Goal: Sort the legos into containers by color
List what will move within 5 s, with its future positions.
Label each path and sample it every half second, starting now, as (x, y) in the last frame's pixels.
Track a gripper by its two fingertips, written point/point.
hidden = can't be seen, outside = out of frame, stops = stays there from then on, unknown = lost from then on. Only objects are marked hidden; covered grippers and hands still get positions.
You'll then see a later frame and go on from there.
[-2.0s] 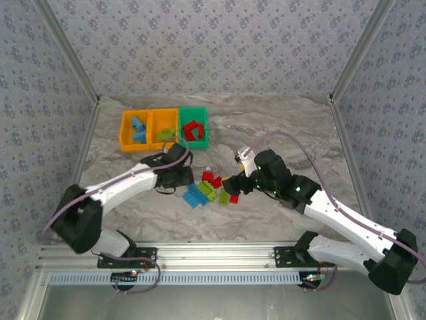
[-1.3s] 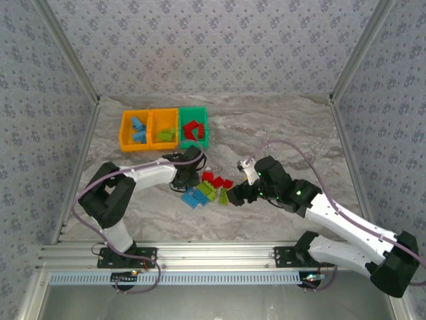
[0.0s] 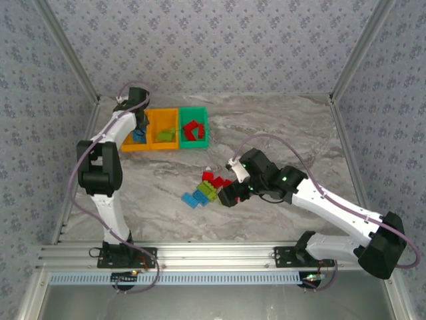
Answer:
red square lego brick: (228, 184) hidden hidden hidden hidden hidden (223, 179) hidden hidden (194, 125) (195, 125)
long green lego brick: (224, 196) (224, 196) (224, 194) (224, 199) (223, 209) stops
robot's left gripper: (126, 126)/(137, 122) (154, 130)/(167, 129) (169, 165)/(186, 180) (167, 169)/(185, 185) (166, 169)/(185, 186) (166, 169)/(185, 186) (165, 170)/(184, 187) stops
robot's right gripper: (221, 196)/(237, 185) (225, 187)/(243, 182) (224, 188)/(239, 186) (224, 186)/(238, 185) (226, 182)/(234, 182) (225, 170)/(239, 170) (224, 171)/(231, 173) (232, 162)/(237, 164) (203, 133)/(208, 132) (189, 123)/(200, 117) (207, 131)/(222, 125)

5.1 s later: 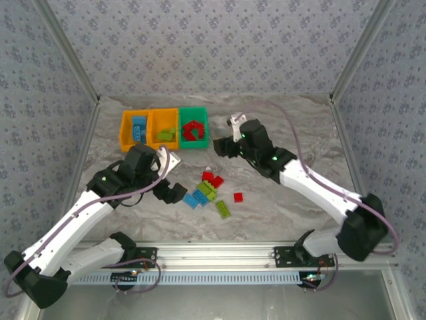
long blue lego brick: (190, 200) (190, 200) (190, 200) (190, 200) (190, 200) (190, 200) (190, 200) (190, 200) (190, 200) (188, 201) (182, 204)
red square lego brick: (238, 197) (238, 197) hidden (235, 194) (221, 152) (201, 136) (190, 129) (195, 135) stops
robot's left gripper: (166, 171)/(184, 188) (178, 177)/(190, 197) (177, 176)/(190, 196) (175, 175)/(189, 195) (172, 173)/(187, 192) (151, 165)/(172, 179) (149, 164)/(171, 178) (149, 165)/(170, 172) (177, 196)/(196, 190) (181, 204)/(191, 198) (181, 203)/(188, 200)
robot's right gripper: (216, 140)/(232, 135) (234, 194)/(251, 191) (234, 197)/(242, 196) (230, 192)/(243, 189) (228, 178)/(235, 177) (191, 130)/(197, 127) (190, 123)/(198, 119) (202, 130)/(217, 121) (222, 172)/(240, 159) stops

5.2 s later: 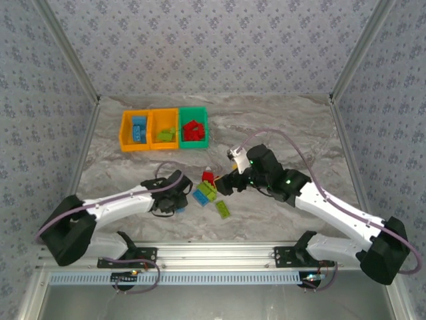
long blue lego brick: (179, 205) hidden (142, 128) (142, 131) stops
red square lego brick: (217, 182) (217, 182) (217, 182) (217, 182) hidden hidden hidden (209, 142) (192, 117) (189, 119) (186, 120)
robot's left gripper: (175, 203)/(181, 201) (132, 149)/(139, 144) (133, 129)/(141, 125) (133, 130)/(145, 124) (162, 155)/(186, 164) (161, 173)/(181, 191) (157, 173)/(178, 190) (149, 170)/(171, 186) (143, 169)/(167, 184) (142, 168)/(168, 178) (173, 187)/(195, 180)
robot's right gripper: (216, 181)/(232, 169) (206, 193)/(222, 180) (208, 191)/(225, 178) (208, 187)/(226, 176) (214, 180)/(233, 175) (213, 178)/(226, 178) (220, 180)/(225, 180) (207, 146)/(212, 144) (192, 123)/(202, 120) (200, 126)/(213, 121) (230, 169)/(249, 161)

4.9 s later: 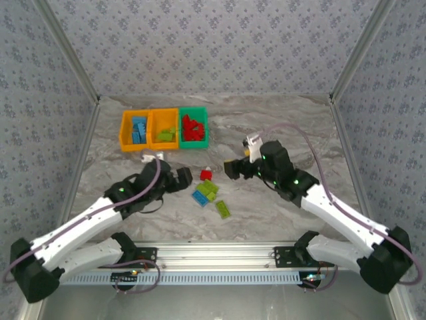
long blue lego brick: (200, 198) (200, 198) (200, 198) (195, 198) (190, 197) (186, 198) (183, 193) (169, 176) (149, 154) (132, 136) (132, 136)
robot's left gripper: (165, 180)/(187, 173) (185, 201)/(204, 191) (190, 200)/(203, 193) (189, 199)/(196, 196) (181, 188)/(188, 185) (180, 196)/(192, 192) (182, 197)/(188, 195) (148, 150)/(155, 147) (128, 124)/(137, 121) (131, 127)/(145, 123) (172, 160)/(185, 167)
robot's right gripper: (225, 162)/(245, 153) (234, 174)/(253, 166) (233, 175)/(253, 169) (227, 183)/(245, 175) (221, 193)/(237, 184) (218, 193)/(235, 183) (218, 193)/(235, 184) (215, 194)/(232, 184) (215, 193)/(232, 183) (215, 191)/(233, 182) (213, 205)/(229, 198)

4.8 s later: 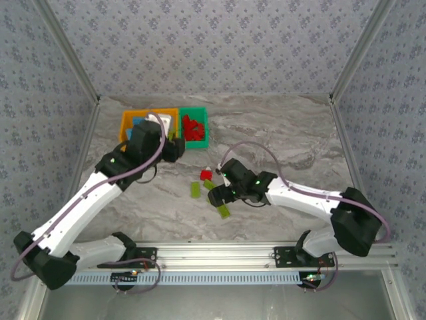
long green lego brick: (223, 209) hidden hidden (188, 140) hidden hidden hidden (167, 127) stops
long green lego brick: (211, 186) (211, 186) (211, 186) (211, 186) (211, 186) hidden hidden hidden hidden hidden (224, 179)
small green lego brick: (211, 197) (211, 197) (211, 197) (211, 197) (211, 197) (211, 197) (211, 197) (211, 197) (206, 183) (199, 164) (189, 143)
robot's left gripper: (165, 138)/(180, 141) (172, 179)/(187, 195) (171, 176)/(186, 197) (160, 168)/(180, 185) (160, 167)/(180, 185) (160, 168)/(180, 184) (169, 175)/(185, 194) (170, 177)/(186, 196) (169, 177)/(186, 196) (169, 177)/(185, 196) (147, 165)/(170, 181)
robot's right gripper: (213, 197)/(230, 189) (220, 210)/(227, 206) (203, 178)/(209, 174) (175, 129)/(181, 126) (164, 119)/(176, 112) (180, 138)/(193, 129) (214, 179)/(230, 172) (210, 193)/(229, 194) (208, 195)/(217, 196) (218, 180)/(222, 180) (183, 144)/(187, 142)

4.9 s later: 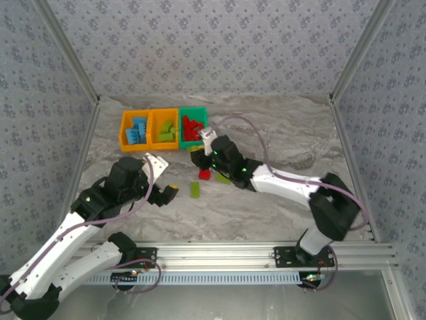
long green lego brick: (195, 190) (195, 190) (195, 190) (195, 190) hidden hidden hidden hidden hidden (162, 127) (162, 127)
small green lego brick: (194, 149) (169, 120) (169, 123) (169, 123) (169, 123) (169, 123) hidden hidden hidden (169, 123) (169, 123)
robot's left gripper: (154, 168)/(175, 185) (135, 161)/(161, 173) (136, 161)/(161, 172) (151, 169)/(175, 174) (185, 191)/(202, 193) (195, 190)/(200, 190) (166, 142)/(172, 141) (156, 122)/(167, 121) (186, 129)/(198, 131) (215, 176)/(227, 180) (216, 173)/(230, 178)
robot's right gripper: (192, 152)/(196, 150) (168, 121)/(172, 119) (176, 137)/(185, 132) (213, 154)/(229, 143) (235, 182)/(254, 176) (235, 183)/(254, 179) (235, 184)/(254, 180) (237, 186)/(256, 182) (239, 183)/(259, 180) (250, 178)/(271, 179) (254, 180)/(274, 181)

